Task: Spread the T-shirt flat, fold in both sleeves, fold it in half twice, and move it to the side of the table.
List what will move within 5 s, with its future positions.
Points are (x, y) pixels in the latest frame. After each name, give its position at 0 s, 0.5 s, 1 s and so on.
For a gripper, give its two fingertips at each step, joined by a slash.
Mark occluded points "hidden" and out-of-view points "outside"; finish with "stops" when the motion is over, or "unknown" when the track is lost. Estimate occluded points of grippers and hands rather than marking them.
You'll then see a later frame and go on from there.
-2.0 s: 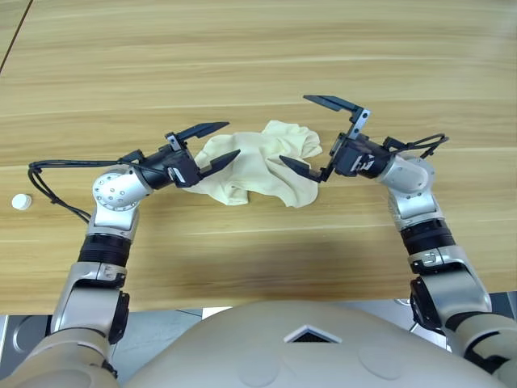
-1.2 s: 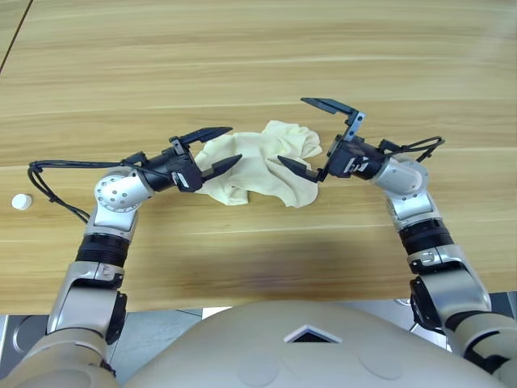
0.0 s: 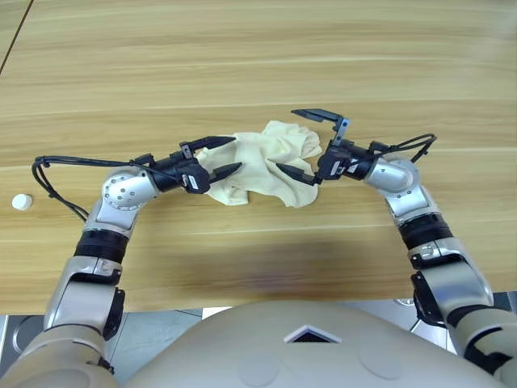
pale yellow T-shirt: (258, 165) (258, 165) (251, 163) (258, 163) (256, 165) (255, 166) (255, 166) (255, 166) (255, 166) (288, 159) (299, 184)
left gripper: (237, 138)/(242, 163) (212, 164)/(213, 183) (168, 155)/(168, 175) (179, 162)/(179, 183) (183, 154)/(185, 179) (189, 158)/(191, 183) (196, 181)/(196, 199) (203, 205)/(201, 215) (204, 206)/(202, 211) (177, 171)/(176, 177) (135, 129)/(131, 138)
right gripper: (291, 112)/(275, 164) (293, 121)/(289, 162) (327, 115)/(324, 155) (335, 124)/(332, 166) (341, 127)/(332, 173) (341, 137)/(332, 182) (335, 157)/(331, 191) (328, 178)/(330, 200) (325, 188)/(328, 196) (390, 146)/(398, 159) outside

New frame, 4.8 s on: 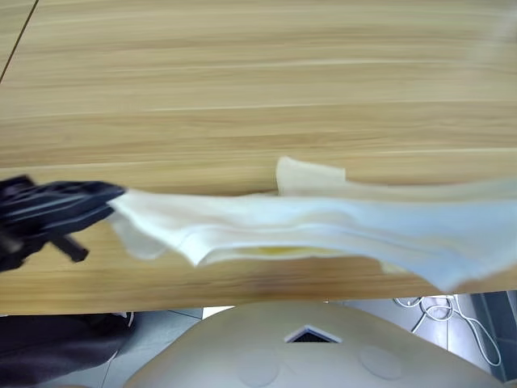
pale yellow T-shirt: (323, 220) (263, 129) (260, 138) (259, 153) (267, 183) stops
left gripper: (126, 190)/(119, 203) (149, 37)/(149, 41) (169, 127)/(168, 132) (189, 211)/(186, 217) (198, 261)/(196, 267) (185, 230)/(187, 242) (171, 117)/(178, 129) (186, 142)/(189, 152) (166, 117)/(171, 127) (156, 172)/(158, 188) (156, 208)/(154, 227)
right gripper: outside (385, 47)/(383, 54) (363, 129)/(365, 136) (347, 204)/(351, 212) (351, 241)/(355, 259) (358, 202)/(356, 242) (358, 68)/(333, 123) (334, 70)/(319, 115) (371, 27)/(324, 60) (433, 0)/(357, 26) (455, 0)/(375, 33)

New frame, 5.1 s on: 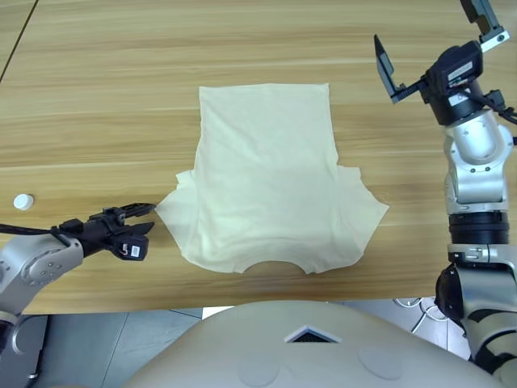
pale yellow T-shirt: (268, 183) (268, 183) (269, 183) (271, 182) (273, 181) (275, 180) stops
left gripper: (156, 205)/(154, 223) (164, 198)/(161, 216) (167, 208)/(165, 216) (183, 208)/(181, 214) (206, 202)/(203, 208) (221, 194)/(219, 202) (225, 183)/(225, 194) (230, 172)/(230, 186) (232, 165)/(234, 181) stops
right gripper: (454, 0)/(375, 34) (447, 0)/(369, 34) (441, 0)/(364, 40) (436, 0)/(360, 44) (431, 0)/(358, 47) (424, 25)/(362, 73) (414, 88)/(376, 133) (404, 151)/(391, 193) (394, 187)/(393, 222) (384, 192)/(384, 212) (382, 199)/(384, 210)

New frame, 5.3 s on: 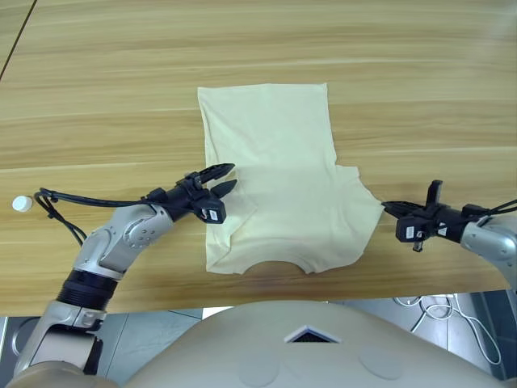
pale yellow T-shirt: (279, 180) (277, 179) (273, 178) (271, 177) stops
left gripper: (235, 165)/(238, 179) (236, 162)/(238, 177) (240, 160)/(242, 175) (244, 160)/(246, 176) (246, 161)/(248, 177) (241, 161)/(243, 178) (220, 194)/(220, 216) (208, 243)/(201, 271) (218, 245)/(211, 271) (218, 254)/(212, 271) (221, 261)/(218, 269)
right gripper: (380, 204)/(384, 209) (359, 194)/(363, 199) (329, 196)/(334, 202) (309, 196)/(313, 202) (294, 197)/(297, 204) (303, 177)/(303, 196) (339, 175)/(341, 213) (348, 230)/(359, 268) (330, 246)/(340, 271) (329, 248)/(334, 255) (329, 249)/(335, 255)

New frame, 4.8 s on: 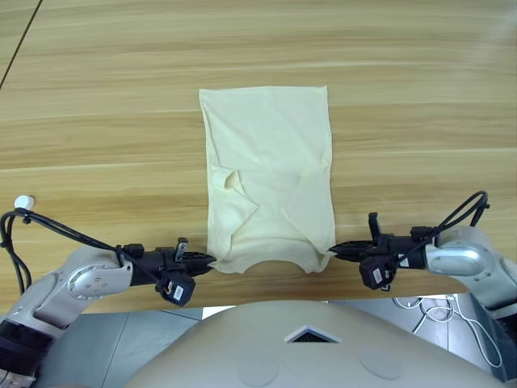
pale yellow T-shirt: (269, 176) (269, 180) (275, 203) (275, 203) (277, 209) (272, 178) (274, 163) (271, 153) (271, 151) (280, 170) (285, 198)
left gripper: (217, 259)/(213, 268) (229, 264)/(226, 270) (216, 277)/(213, 284) (202, 266)/(199, 273) (207, 270)/(204, 278) (199, 156)/(200, 160) (211, 121)/(213, 126) (204, 114)/(207, 120) (155, 64)/(174, 68) (136, 55)/(159, 62) (138, 56)/(162, 63)
right gripper: (328, 250)/(334, 255) (331, 248)/(337, 255) (354, 272)/(361, 280) (365, 272)/(372, 281) (367, 261)/(373, 270) (352, 155)/(350, 162) (335, 119)/(333, 125) (332, 108)/(330, 114) (327, 82)/(310, 117) (318, 145)/(316, 185) (256, 132)/(256, 179)

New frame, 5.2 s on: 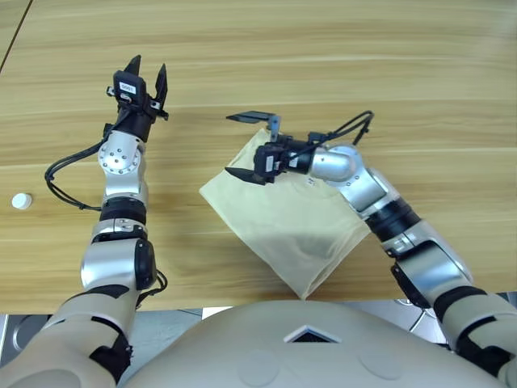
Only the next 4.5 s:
pale yellow T-shirt: (286, 210) (274, 196) (282, 179) (280, 178) (280, 178) (280, 178) (279, 178) (279, 178) (279, 181) (276, 197)
left gripper: (141, 55)/(164, 63) (142, 46)/(167, 56) (153, 44)/(179, 56) (176, 48)/(203, 70) (197, 111)/(213, 132) (218, 175)/(222, 194) (235, 228)/(231, 243) (235, 234)/(232, 241) (234, 241)/(234, 244) (238, 260)/(238, 264)
right gripper: (226, 117)/(225, 168) (222, 117)/(225, 157) (281, 88)/(260, 129) (279, 23)/(242, 63) (293, 89)/(271, 126) (307, 155)/(301, 190) (318, 212)/(324, 240) (318, 226)/(323, 237) (320, 232)/(325, 238) (326, 243)/(331, 250)

